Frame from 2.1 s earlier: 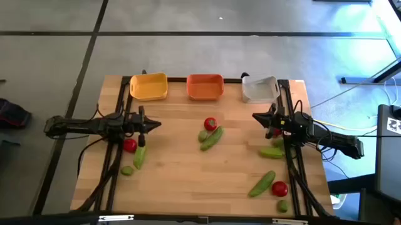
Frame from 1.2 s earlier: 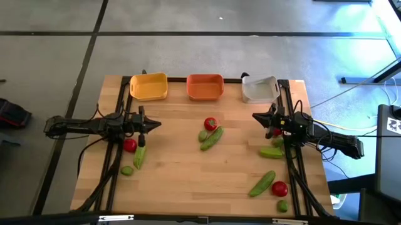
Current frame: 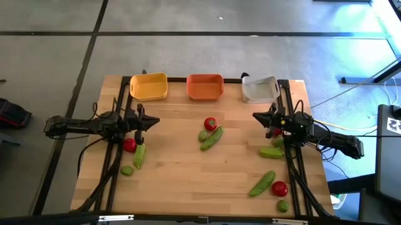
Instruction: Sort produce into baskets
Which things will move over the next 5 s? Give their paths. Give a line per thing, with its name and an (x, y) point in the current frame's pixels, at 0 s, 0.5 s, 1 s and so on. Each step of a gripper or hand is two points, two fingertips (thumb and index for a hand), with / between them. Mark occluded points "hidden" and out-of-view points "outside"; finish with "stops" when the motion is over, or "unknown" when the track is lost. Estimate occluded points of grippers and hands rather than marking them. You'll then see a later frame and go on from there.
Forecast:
robot's right gripper: (253, 115)/(253, 114) (254, 110)/(254, 110) (254, 110)/(254, 109) (247, 110)/(247, 110) (236, 109)/(236, 108) (225, 109)/(225, 108) (217, 130)/(217, 121) (216, 140)/(215, 131) (216, 140)/(214, 131) (219, 139)/(218, 130) (220, 138)/(219, 132)

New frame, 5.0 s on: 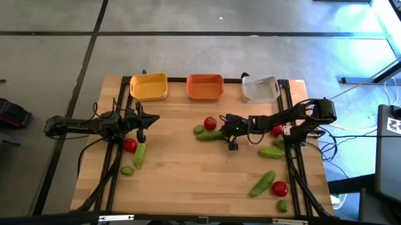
dark green cucumber: (209, 136) (209, 132) (209, 119) (208, 103) (207, 87) (206, 83) (204, 83) (205, 85) stops
human hand: outside outside outside outside (238, 224)/(241, 220) (235, 219)/(238, 214) (232, 212)/(235, 206) (229, 208)/(234, 202) (230, 212)/(234, 207) (232, 221)/(235, 215) outside
robot's right gripper: (220, 138)/(219, 132) (218, 135)/(218, 130) (217, 118)/(218, 113) (220, 100)/(222, 95) (214, 91)/(216, 86) (211, 85)/(213, 81) (211, 87)/(213, 83) (211, 90)/(213, 84) (210, 86)/(213, 79) (208, 94)/(210, 85) (207, 108)/(208, 99)

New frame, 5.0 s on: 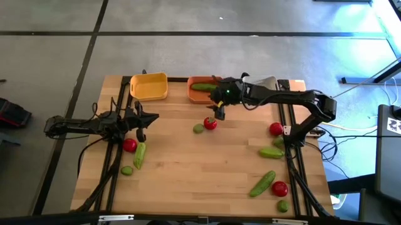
red tomato: (210, 123) (210, 123) (210, 123) (210, 123) (210, 123) (210, 122) (210, 121) (211, 117) (222, 99) (241, 84) (252, 77)
robot's right gripper: (207, 108)/(208, 99) (208, 121)/(209, 112) (208, 121)/(209, 112) (208, 121)/(210, 111) (208, 124)/(212, 112) (208, 127)/(212, 115) (207, 123)/(210, 115) (208, 119)/(211, 111) (220, 103)/(224, 94) (240, 86)/(245, 78) (248, 78)/(255, 73)

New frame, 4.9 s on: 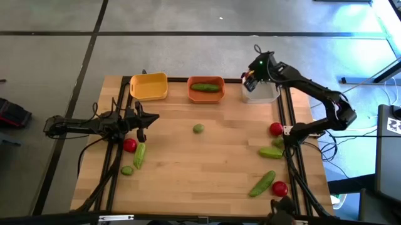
red tomato: (252, 76) (251, 79) (252, 83) (252, 86) (253, 87) (253, 87) (253, 87) hidden (253, 87) stops
robot's right gripper: (248, 78)/(254, 73) (247, 83)/(253, 78) (245, 88)/(252, 83) (246, 88)/(253, 83) (246, 89)/(256, 81) (243, 84)/(253, 77) (222, 97)/(228, 86) (209, 118)/(211, 103) (204, 133)/(204, 119) (201, 135)/(201, 121) (198, 135)/(198, 123)

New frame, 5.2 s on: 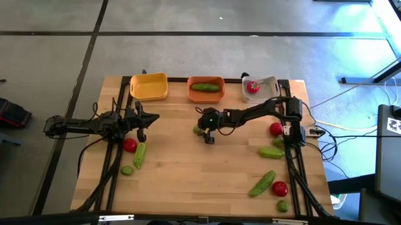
green brussels sprout: (199, 129) (196, 128) (191, 121) (187, 118) (184, 117) (184, 117) (184, 117) (185, 116) (179, 107) (167, 95) (156, 87)
robot's left gripper: (159, 116)/(159, 116) (157, 112)/(157, 114) (160, 112)/(160, 118) (163, 114)/(164, 119) (168, 115)/(170, 119) (177, 116)/(180, 121) (183, 115)/(186, 119) (183, 115)/(185, 117) (179, 107)/(181, 110) (164, 94)/(168, 97) (153, 85)/(158, 87)
robot's right gripper: (198, 134)/(198, 126) (195, 131)/(195, 126) (190, 125)/(191, 119) (183, 120)/(183, 114) (182, 120)/(183, 114) (182, 120)/(183, 113) (183, 120)/(183, 114) (184, 121)/(185, 112) (198, 127)/(199, 118) (199, 138)/(200, 129) (198, 138)/(199, 130)

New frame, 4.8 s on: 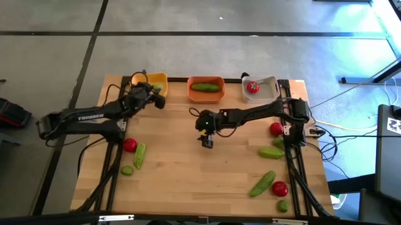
robot's left gripper: (155, 86)/(160, 89) (150, 87)/(155, 88) (149, 87)/(154, 89) (148, 89)/(156, 91) (152, 88)/(160, 92) (159, 95)/(166, 101) (162, 119)/(168, 125) (152, 137)/(158, 143) (143, 150)/(149, 155) (133, 154)/(141, 159) (136, 156)/(144, 161)

